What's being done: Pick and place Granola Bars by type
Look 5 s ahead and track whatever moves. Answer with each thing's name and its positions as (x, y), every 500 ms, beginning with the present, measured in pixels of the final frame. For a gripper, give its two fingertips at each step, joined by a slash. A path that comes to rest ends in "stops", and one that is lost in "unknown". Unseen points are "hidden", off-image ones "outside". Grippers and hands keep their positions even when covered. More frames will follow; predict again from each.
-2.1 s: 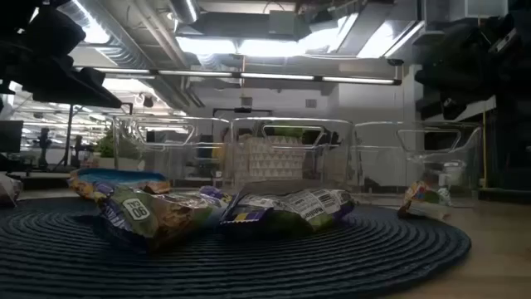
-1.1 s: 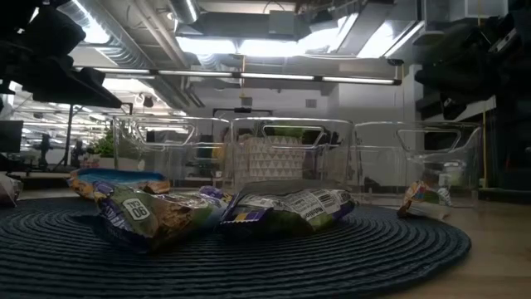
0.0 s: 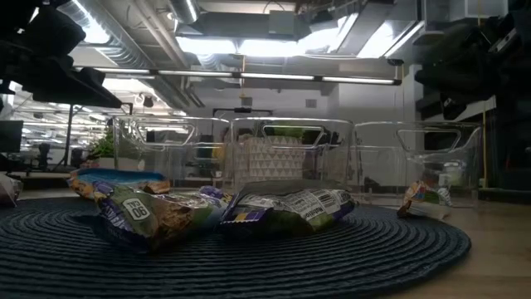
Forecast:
robot's left gripper: (121, 107)/(110, 105) (121, 107)/(110, 105) (121, 107)/(110, 105) (117, 82)/(100, 79) (125, 36)/(111, 22) (137, 8)/outside outside outside outside (154, 70)/(137, 51) (153, 119)/(124, 114)

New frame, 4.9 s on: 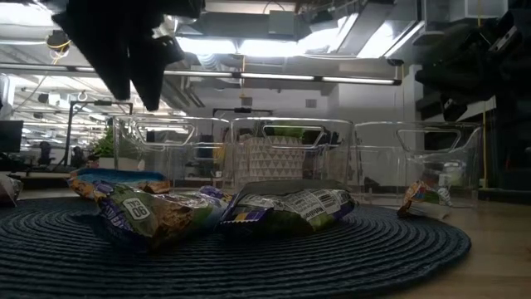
blue and orange granola bar: (119, 184) (119, 184) (118, 184) (113, 185) (130, 163) (150, 84) (183, 12) (197, 21) (208, 62) (200, 108) (180, 158)
robot's left gripper: (153, 112)/(124, 103) (150, 157)/(117, 165) (154, 178)/(122, 190) (145, 189)/(125, 199) (156, 171)/(152, 173) (178, 77)/(177, 77) outside outside (231, 52)/(232, 51) (235, 101)/(236, 101) (207, 156)/(208, 156)

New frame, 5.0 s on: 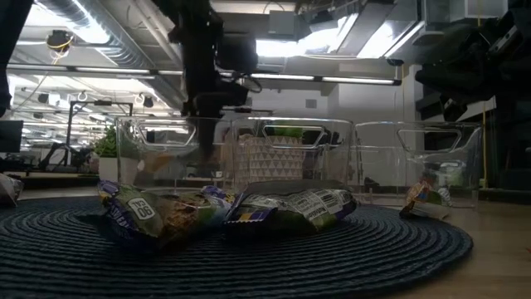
blue and orange granola bar: (180, 158) (179, 169) (178, 179) (178, 184) stops
robot's left gripper: (207, 156)/(208, 156) (207, 164)/(208, 164) (212, 139)/(214, 138) (211, 77)/(213, 72) (178, 37)/(174, 26) (103, 6)/outside (39, 53)/(21, 35) outside outside outside outside

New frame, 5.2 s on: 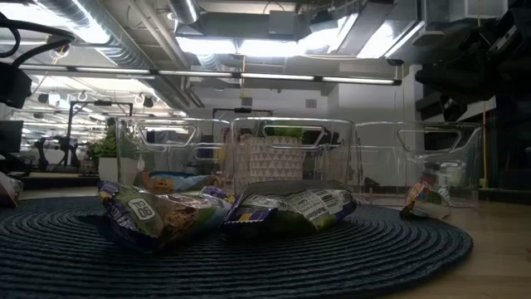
blue and orange granola bar: hidden hidden hidden hidden hidden hidden (207, 32) (217, 82) (207, 121) (193, 159) (184, 181)
robot's left gripper: outside outside outside outside outside outside (225, 36)/(226, 36) (215, 94)/(216, 94) (206, 133)/(207, 133) (191, 160)/(192, 160) (186, 162)/(188, 161)

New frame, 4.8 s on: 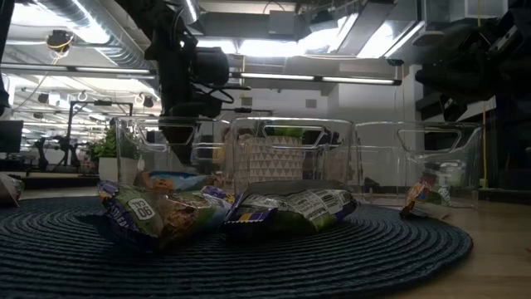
pink and white granola bar: (5, 189) (5, 189) (5, 189) (5, 189) (5, 189) (5, 189) (5, 189) (5, 189) (7, 188) (5, 170) (42, 63)
robot's left gripper: (186, 164)/(187, 164) (192, 139)/(194, 137) (191, 73)/(193, 67) (160, 18)/(155, 6) (70, 36)/(56, 20) (52, 60)/(39, 49) (24, 122)/outside (15, 174)/outside outside outside (23, 85)/(17, 80)

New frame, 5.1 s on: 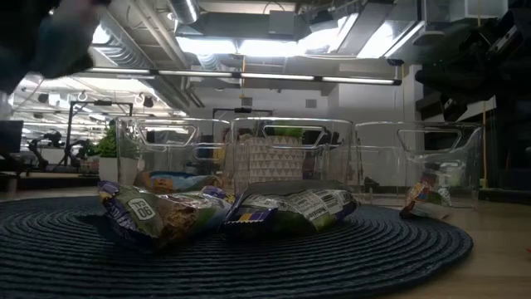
pink and white granola bar: (48, 47) hidden hidden (290, 27) (304, 100) (297, 148) (295, 178) (295, 185) stops
robot's left gripper: (36, 67)/(30, 61) outside outside (307, 22)/(307, 20) (302, 116)/(303, 115) (297, 151)/(297, 150) (296, 156)/(297, 154) (301, 119)/(306, 116) (302, 34)/(308, 26) outside (221, 54)/(234, 32)

